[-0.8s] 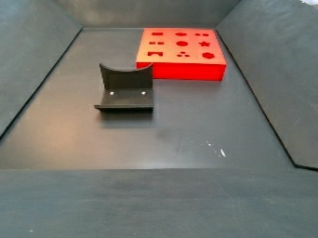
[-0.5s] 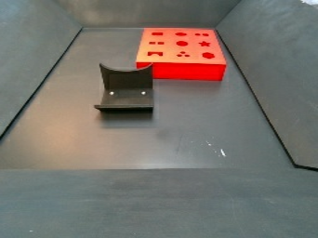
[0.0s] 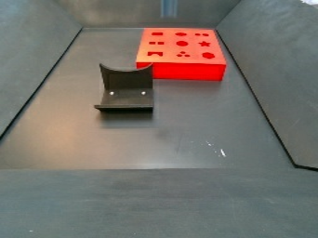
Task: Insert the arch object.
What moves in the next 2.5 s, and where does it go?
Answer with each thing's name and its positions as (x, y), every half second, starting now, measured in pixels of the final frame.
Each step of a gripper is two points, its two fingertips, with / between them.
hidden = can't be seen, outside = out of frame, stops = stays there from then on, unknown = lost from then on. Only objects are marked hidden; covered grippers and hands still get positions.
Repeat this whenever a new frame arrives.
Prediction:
blue arch peg: (169, 1) (158, 16) (153, 27) (150, 31) (153, 33) (156, 41)
robot gripper: outside (148, 10)/(169, 10) (142, 22)/(162, 22) (140, 26)/(160, 26) (143, 28)/(163, 28) (146, 36)/(165, 36)

